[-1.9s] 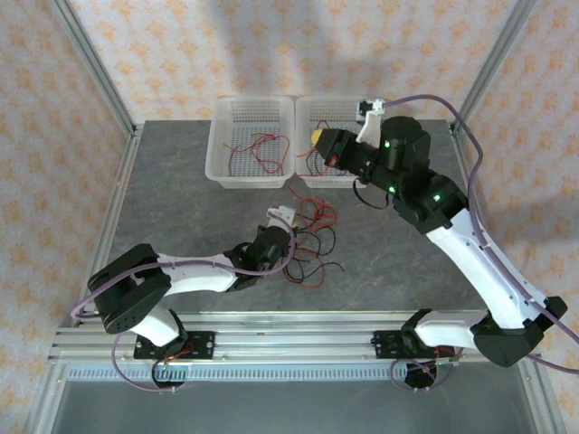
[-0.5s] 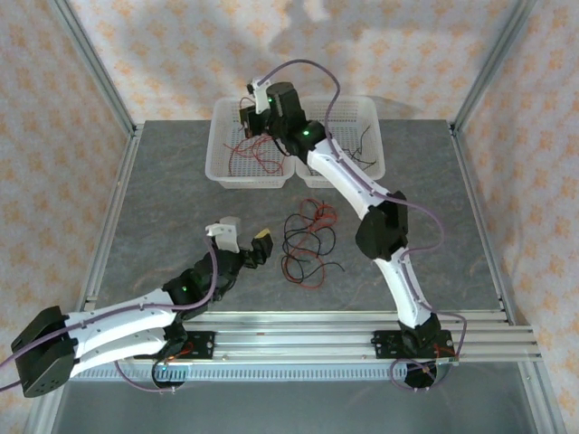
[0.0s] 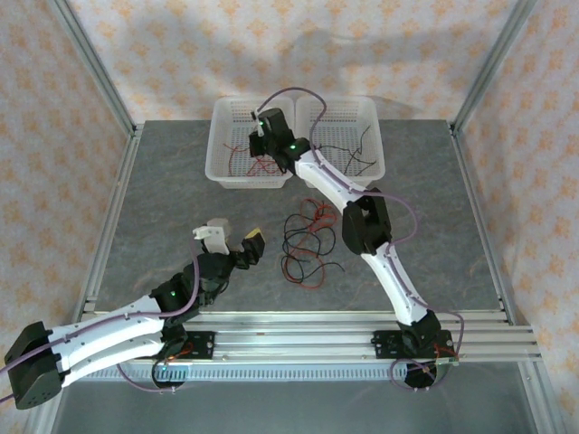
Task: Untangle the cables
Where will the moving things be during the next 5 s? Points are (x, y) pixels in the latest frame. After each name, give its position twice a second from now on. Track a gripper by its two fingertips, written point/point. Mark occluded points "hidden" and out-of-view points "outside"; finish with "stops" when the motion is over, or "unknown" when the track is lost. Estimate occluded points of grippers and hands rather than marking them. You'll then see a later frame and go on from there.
black cable: (308, 263) (308, 263) (308, 263) (308, 263) (308, 263) (308, 263) (308, 263) (308, 259) (306, 254) (301, 243) (291, 219)
robot's left gripper: (230, 227)/(257, 229) (229, 230)/(257, 230) (230, 229)/(258, 228) (250, 230)/(275, 230) (268, 263)/(287, 266) (275, 270)/(290, 272) (288, 267)/(288, 267) (291, 257)/(291, 257) (293, 251)/(293, 251) (293, 239)/(293, 239) (284, 198)/(284, 198)
robot's right gripper: (255, 138)/(255, 138) (265, 157)/(266, 157) (263, 155)/(276, 158) (261, 154)/(284, 157) (288, 167)/(313, 170) (312, 192)/(335, 197) (320, 214)/(340, 219) (316, 228)/(331, 233) (306, 244)/(317, 247) (298, 250)/(308, 252) (308, 252)/(317, 254)

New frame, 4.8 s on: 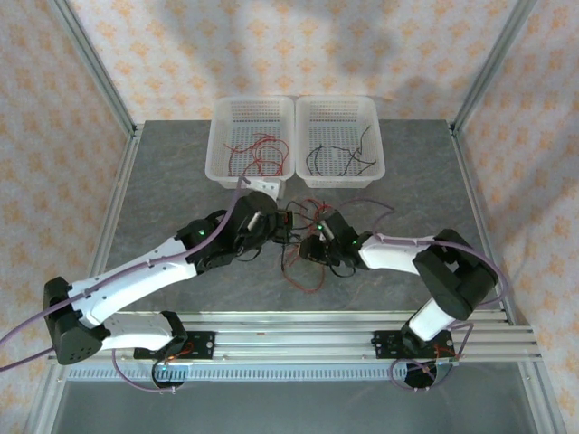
red cable: (307, 261) (318, 259) (328, 256) (333, 254) (337, 252) stops
black cable: (296, 231) (283, 203) (271, 175) (271, 165) (271, 155) (274, 126) (291, 114) (318, 103) (335, 122) (337, 142) (335, 158)
black cable: (297, 237) (291, 234) (286, 231) (282, 230) (278, 229) (273, 231) stops
robot's left gripper: (290, 214)/(290, 214) (275, 188)/(275, 188) (259, 157)/(259, 157) (249, 135)/(249, 135) (263, 130)/(263, 130) (263, 114)/(263, 114) (287, 104)/(287, 104) (309, 85)/(309, 85) (329, 100)/(329, 100) (339, 130)/(339, 130) (333, 134)/(346, 137)
robot's right gripper: (302, 252)/(311, 254) (322, 248)/(330, 252) (335, 243)/(343, 248) (349, 240)/(358, 245) (302, 217)/(314, 221) (252, 239)/(269, 237) (276, 241)/(293, 241) (300, 242)/(318, 244) (311, 244)/(328, 247) (320, 243)/(337, 248) (320, 245)/(337, 250)

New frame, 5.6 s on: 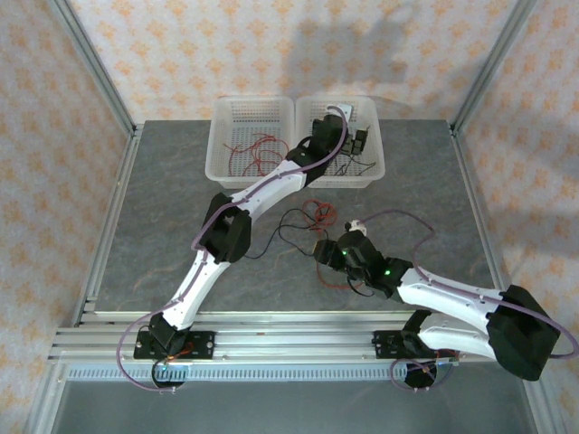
red cable: (319, 214) (319, 214) (319, 214) (319, 214) (320, 214) (321, 210) (322, 180) (329, 147) (331, 143) (328, 152) (324, 167)
red cable: (337, 252) (337, 252) (337, 252) (337, 252) (337, 252) (337, 252) (332, 237) stops
black cable: (303, 233) (303, 233) (303, 233) (303, 233) (303, 233) (305, 230) (308, 205) (316, 189) (317, 189) (315, 193) (314, 204)
robot's left gripper: (327, 122)/(358, 129) (304, 108)/(340, 114) (268, 179)/(300, 182) (250, 209)/(277, 207) (257, 226)/(279, 225) (259, 233)/(279, 232) (259, 233)/(278, 231) (259, 233)/(276, 231) (256, 231)/(273, 230) (263, 193)/(289, 202) (277, 183)/(305, 211)
robot's right gripper: (319, 247)/(336, 253) (322, 244)/(341, 250) (339, 229)/(355, 234) (330, 222)/(346, 224) (322, 215)/(331, 217) (329, 212)/(329, 212) (332, 169)/(332, 169) (341, 135)/(341, 135) (352, 115)/(352, 115) (337, 145)/(337, 145) (331, 155)/(331, 155)

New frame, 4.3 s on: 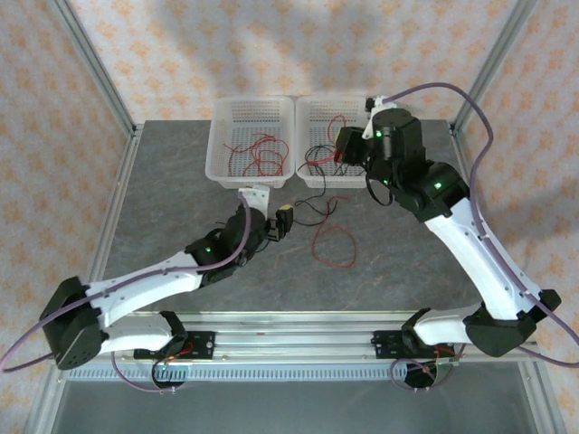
red cable: (329, 147) (325, 162) (322, 175) (323, 175) (325, 175) (329, 190) (317, 203) (313, 218) (304, 217) (294, 215) (287, 194)
black cable: (316, 190) (315, 200) (314, 209) (314, 209) (314, 209) (312, 214) (304, 224) (304, 229) (304, 228) (303, 228) (309, 229)
robot's left gripper: (263, 201)/(287, 206) (274, 184)/(303, 209) (286, 162)/(313, 190) (299, 172)/(315, 193) (307, 174)/(307, 175) (300, 186)/(300, 187) (290, 208)/(291, 208) (292, 221)/(292, 221) (289, 223)/(290, 223) (296, 212)/(296, 211) (291, 205)/(291, 205)
robot's right gripper: (342, 133)/(342, 133) (332, 154)/(332, 154) (328, 162)/(328, 162) (328, 161)/(328, 161) (334, 159)/(334, 159) (340, 180)/(340, 180) (328, 194)/(328, 194) (328, 206)/(337, 208) (322, 223)/(339, 224) (302, 239)/(316, 235) (307, 217)/(308, 217)

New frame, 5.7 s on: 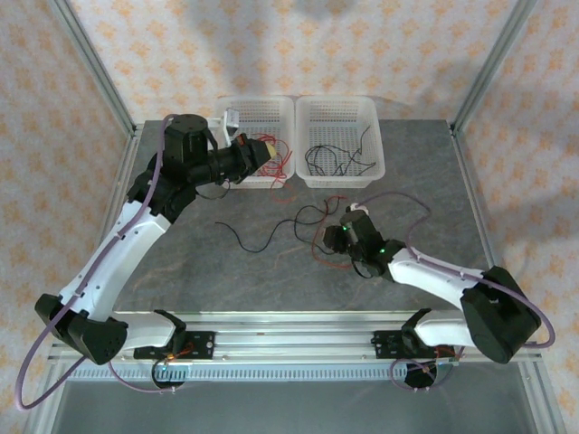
red cable: (278, 165) (280, 166) (280, 167) (286, 162) (291, 143) (283, 115) (262, 91) (247, 102) (245, 147) stops
robot's left gripper: (274, 151)/(274, 151) (275, 151)/(275, 151) (275, 150)/(275, 150) (263, 143)/(264, 143) (247, 95)/(247, 95) (246, 55)/(246, 55) (246, 46)/(246, 46) (243, 73)/(243, 73) (244, 132)/(244, 132) (238, 134)/(249, 131) (246, 126)/(267, 125)
robot's right gripper: (329, 233)/(341, 235) (301, 198)/(320, 193) (297, 194)/(303, 192) (327, 183)/(327, 183) (341, 194)/(341, 196) (347, 181)/(355, 193) (330, 195)/(342, 199) (331, 204)/(345, 203) (337, 215)/(352, 216) (342, 217)/(359, 221) (343, 223)/(361, 229)

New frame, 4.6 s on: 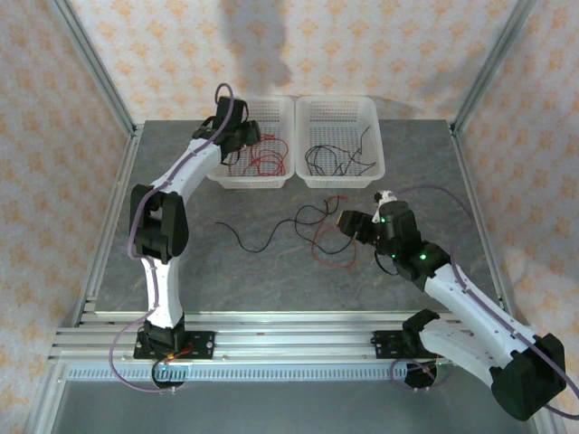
black cable: (320, 232) (320, 232) (320, 234) (320, 235) (320, 236) (319, 209) (322, 179) (324, 164) (324, 157) stops
robot's left gripper: (237, 135)/(252, 131) (242, 124)/(266, 122) (205, 148)/(230, 143) (195, 171)/(219, 164) (195, 174)/(218, 168) (201, 180)/(223, 174) (203, 186)/(225, 181) (203, 198)/(223, 192) (203, 208)/(222, 202) (215, 216)/(235, 211) (262, 238)/(283, 238)
robot's right gripper: (343, 216)/(361, 221) (339, 224)/(358, 229) (300, 221)/(316, 221) (292, 228)/(304, 226) (299, 227)/(299, 227) (297, 186)/(297, 186) (313, 155)/(313, 155) (313, 118)/(313, 118) (312, 105)/(312, 105) (311, 132)/(311, 132) (310, 142)/(326, 145)

